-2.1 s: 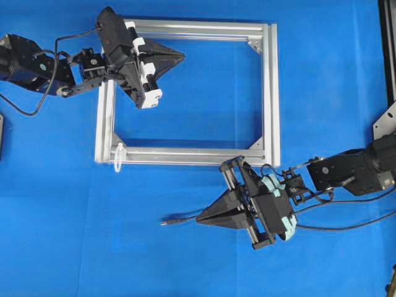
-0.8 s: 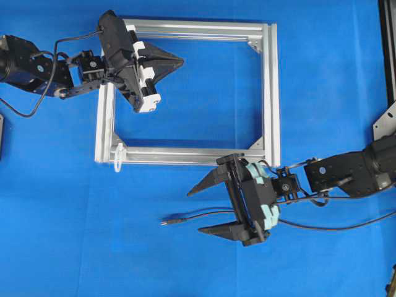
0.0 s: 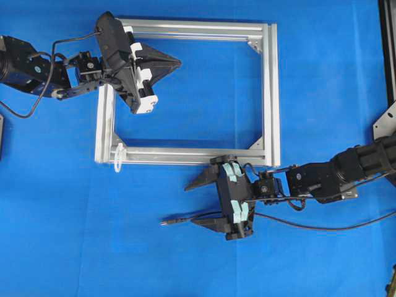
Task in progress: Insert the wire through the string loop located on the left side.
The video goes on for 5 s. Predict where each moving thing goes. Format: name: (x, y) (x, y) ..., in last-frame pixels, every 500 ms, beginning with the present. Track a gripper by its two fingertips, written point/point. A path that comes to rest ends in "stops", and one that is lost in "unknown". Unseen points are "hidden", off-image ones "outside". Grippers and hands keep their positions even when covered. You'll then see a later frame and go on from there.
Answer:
black wire with plug: (278, 221) (278, 215) (277, 217) (275, 217) (275, 217) (275, 217) (275, 217) (274, 209) (273, 198) (271, 188) (263, 188)
robot's right gripper: (192, 224)/(189, 191) (191, 212)/(191, 211) (191, 217)/(191, 217) (190, 222)/(190, 221) (191, 222)/(191, 221) (191, 222)/(191, 221) (191, 222)/(191, 221) (189, 208)/(189, 207) (188, 171)/(188, 170) (186, 170)/(186, 170) (166, 164)/(166, 163)

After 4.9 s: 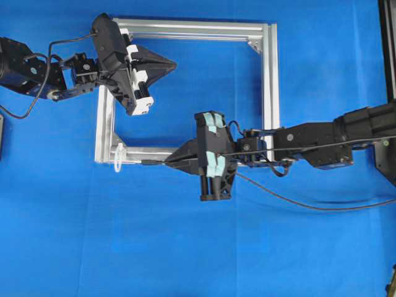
black wire with plug: (263, 188) (261, 188) (259, 187) (258, 187) (258, 187) (257, 188) (251, 190) (243, 191) stops
robot's left gripper: (175, 64)/(176, 67) (175, 64)/(176, 67) (175, 64)/(176, 67) (175, 64)/(176, 67) (175, 64)/(176, 67) (175, 64)/(176, 67) (175, 64)/(176, 67) (175, 64)/(176, 67) (174, 65)/(175, 67) (129, 73)/(130, 75) (99, 81)/(100, 83)
robot's right gripper: (169, 165)/(169, 164) (161, 161)/(161, 160) (160, 160)/(160, 160) (159, 161)/(159, 160) (159, 161)/(159, 160) (159, 161)/(159, 160) (145, 162)/(145, 162) (125, 160)/(125, 159) stops

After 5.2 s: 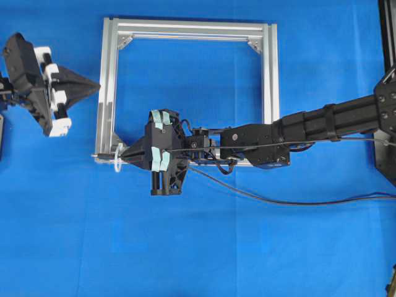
robot's left gripper: (98, 85)/(99, 88) (92, 140)/(92, 143) (85, 152)/(84, 155) (93, 133)/(85, 176) (100, 137)/(93, 178) (114, 143)/(109, 181) (113, 143)/(108, 181) (113, 147)/(108, 175) (110, 151)/(110, 157) stops
robot's right gripper: (123, 158)/(123, 157) (123, 158)/(123, 157) (123, 158)/(123, 157) (123, 158)/(123, 157) (123, 158)/(123, 157) (123, 158)/(123, 157) (123, 158)/(123, 157) (123, 158)/(123, 157) (123, 157)/(123, 156) (125, 158)/(126, 158) (125, 182)/(128, 141)

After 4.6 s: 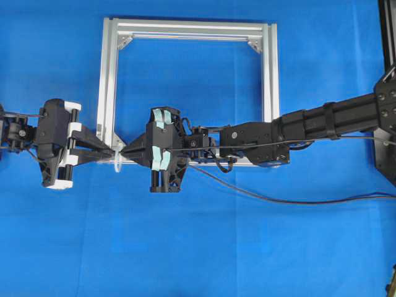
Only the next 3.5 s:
black wire with plug: (241, 190) (234, 188) (226, 189) (217, 194) (218, 197) (228, 195) (229, 191) (229, 191)
robot's left gripper: (110, 151)/(110, 157) (107, 151)/(106, 156) (71, 148)/(71, 154) (53, 147)/(52, 153) (55, 149)/(54, 155) (59, 134)/(55, 168) (60, 129)/(53, 164) (59, 123)/(52, 160)
robot's right gripper: (126, 160)/(126, 156) (124, 180)/(128, 140) (125, 180)/(128, 140) (125, 181)/(128, 141) (125, 181)/(128, 141) (125, 181)/(128, 141) (120, 176)/(122, 131) (119, 171)/(121, 125)

